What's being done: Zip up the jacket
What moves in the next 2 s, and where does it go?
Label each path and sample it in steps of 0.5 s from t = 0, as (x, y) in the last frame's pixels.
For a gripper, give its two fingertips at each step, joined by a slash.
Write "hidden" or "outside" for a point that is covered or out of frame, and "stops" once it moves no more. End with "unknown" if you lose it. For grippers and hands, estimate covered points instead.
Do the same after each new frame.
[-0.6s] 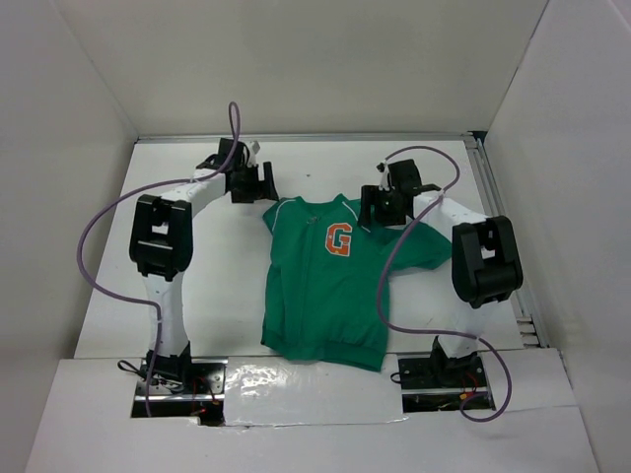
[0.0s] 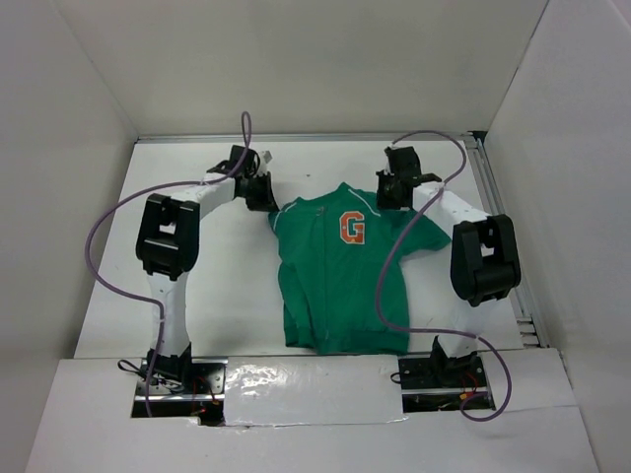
green jacket with orange G: (345, 269) (332, 226) (331, 198) (318, 237) (310, 258)
robot's left gripper: (276, 209)/(276, 209) (264, 172)/(264, 172) (238, 143)/(238, 143) (248, 159)/(248, 159) (235, 190)/(263, 177)
robot's right gripper: (380, 206)/(380, 206) (384, 175)/(384, 175) (439, 153)/(439, 153) (381, 158)/(390, 160) (368, 181)/(400, 189)

